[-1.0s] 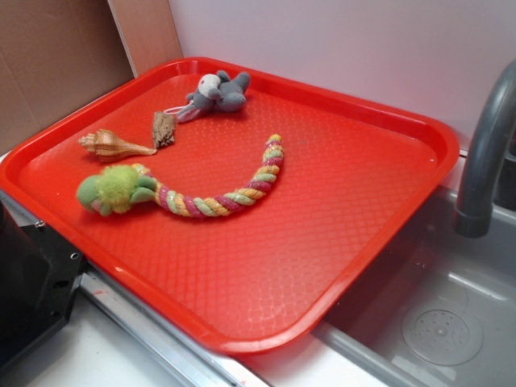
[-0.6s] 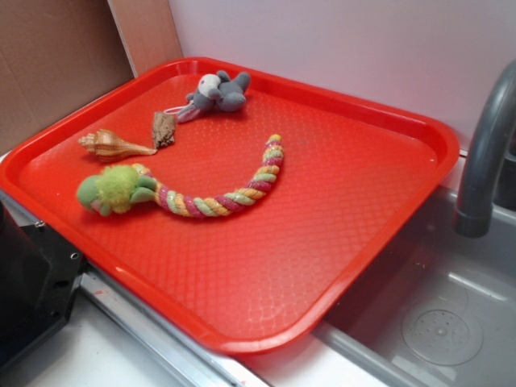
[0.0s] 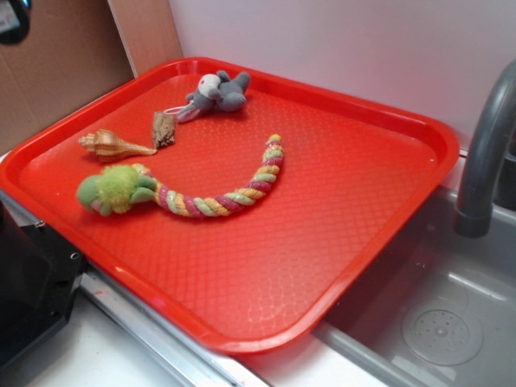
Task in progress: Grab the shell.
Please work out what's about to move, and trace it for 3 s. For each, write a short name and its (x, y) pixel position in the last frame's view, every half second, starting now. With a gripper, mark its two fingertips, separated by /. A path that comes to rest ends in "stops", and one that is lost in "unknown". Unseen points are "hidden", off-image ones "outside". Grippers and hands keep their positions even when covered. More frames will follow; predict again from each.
tan spiral seashell: (113, 146) (113, 146) (113, 146) (113, 146) (113, 146) (114, 146) (94, 100)
robot's right gripper: (34, 22)/(38, 37) (71, 55)/(60, 80) (85, 83)/(79, 109) (101, 124)/(97, 150) (108, 143)/(107, 171) (111, 146)/(111, 170) (80, 95)/(107, 120)

